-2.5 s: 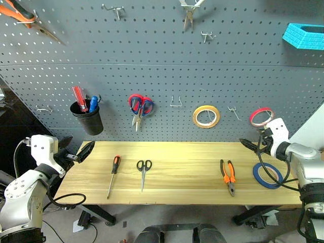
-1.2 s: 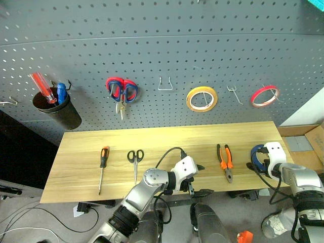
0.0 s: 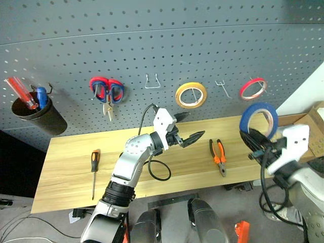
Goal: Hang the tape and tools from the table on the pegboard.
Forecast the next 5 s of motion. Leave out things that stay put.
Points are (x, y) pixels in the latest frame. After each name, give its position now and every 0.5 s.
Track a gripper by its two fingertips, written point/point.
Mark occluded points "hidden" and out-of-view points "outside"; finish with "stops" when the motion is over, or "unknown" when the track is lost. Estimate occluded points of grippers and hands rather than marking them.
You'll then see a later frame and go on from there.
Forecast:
blue tape roll: (259, 122) (240, 102) (226, 100) (223, 98) (223, 97) (222, 97) (225, 97) (226, 98) (238, 100) (236, 101) (232, 103)
orange and black pliers: (219, 156) (218, 156) (219, 157) (221, 157) (221, 157) (221, 156) (221, 157) (179, 99) (146, 52) (155, 54) (163, 73)
small black-handled scissors: (129, 164) (128, 164) (129, 164) (131, 162) (130, 162) (130, 162) (131, 161) (133, 161) (137, 159) stops
orange and black screwdriver: (95, 170) (94, 170) (95, 170) (97, 168) (97, 168) (97, 168) (98, 167) (99, 167) (105, 162) stops
left gripper: (190, 113)/(205, 132) (183, 106)/(201, 123) (182, 109)/(199, 126) (183, 120)/(198, 139) (177, 133)/(191, 152) (172, 146)/(184, 166) (169, 146)/(181, 165) (129, 101)/(154, 114) (121, 103)/(149, 113) (123, 106)/(150, 116) (123, 109)/(149, 119)
right gripper: (240, 131)/(248, 128) (223, 111)/(231, 108) (216, 117)/(230, 114) (219, 133)/(240, 130) (217, 145)/(233, 142) (215, 158)/(227, 155) (217, 161)/(224, 159) (176, 116)/(186, 100) (140, 67)/(158, 52) (149, 66)/(165, 54) (150, 71)/(175, 59)

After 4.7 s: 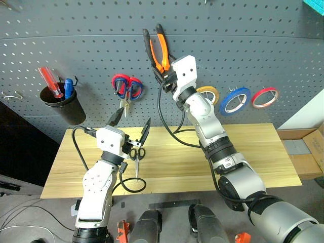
blue tape roll: (235, 101) (230, 102) (226, 102) (228, 101) (228, 101) (230, 101) (232, 103) stops
orange and black pliers: (159, 55) (160, 74) (154, 75) (154, 75) (155, 75) (155, 75) (158, 75) (161, 74) (161, 75) stops
small black-handled scissors: (137, 160) (138, 161) (135, 162) (133, 161) (131, 160) (127, 146) (128, 126) (129, 107) (128, 104) (127, 102) (127, 100)
left gripper: (124, 107)/(150, 117) (123, 121)/(148, 129) (124, 150)/(145, 153) (124, 156)/(138, 158) (125, 159)/(133, 160) (125, 151)/(128, 151) (125, 133)/(129, 134) (125, 116)/(130, 117) (122, 113)/(130, 114) (118, 110)/(132, 112) (114, 108)/(133, 110)
right gripper: (152, 66)/(168, 55) (159, 95)/(179, 80) (181, 155)/(189, 134) (179, 161)/(187, 140) (177, 156)/(187, 137) (176, 150)/(186, 132) (168, 149)/(177, 126) (160, 147)/(167, 121) stops

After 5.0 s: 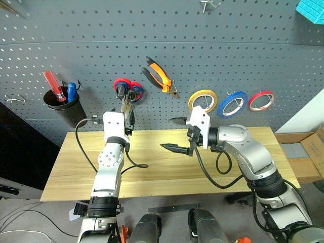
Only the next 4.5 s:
orange and black pliers: (159, 77) (159, 78) (159, 78) (159, 78) (163, 78) (163, 78) (163, 78) (165, 78) (166, 79) (163, 82)
orange and black screwdriver: (104, 166) (104, 166) (103, 166) (103, 167) (93, 110) (71, 81) (46, 60) (45, 73) (57, 89) (57, 92)
left gripper: (114, 108)/(133, 110) (108, 128)/(123, 130) (104, 147)/(114, 148) (101, 165)/(105, 166) (90, 113)/(96, 113) (69, 84)/(76, 84) (44, 62)/(53, 62) (38, 67)/(54, 68) (47, 81)/(76, 85) (91, 149)/(109, 153)
right gripper: (160, 145)/(168, 120) (157, 139)/(168, 116) (156, 145)/(167, 124) (156, 151)/(166, 132) (143, 138)/(153, 111) (138, 127)/(148, 100) (134, 117)/(146, 90) (137, 120)/(149, 93) (158, 135)/(169, 111) (209, 137)/(225, 127)

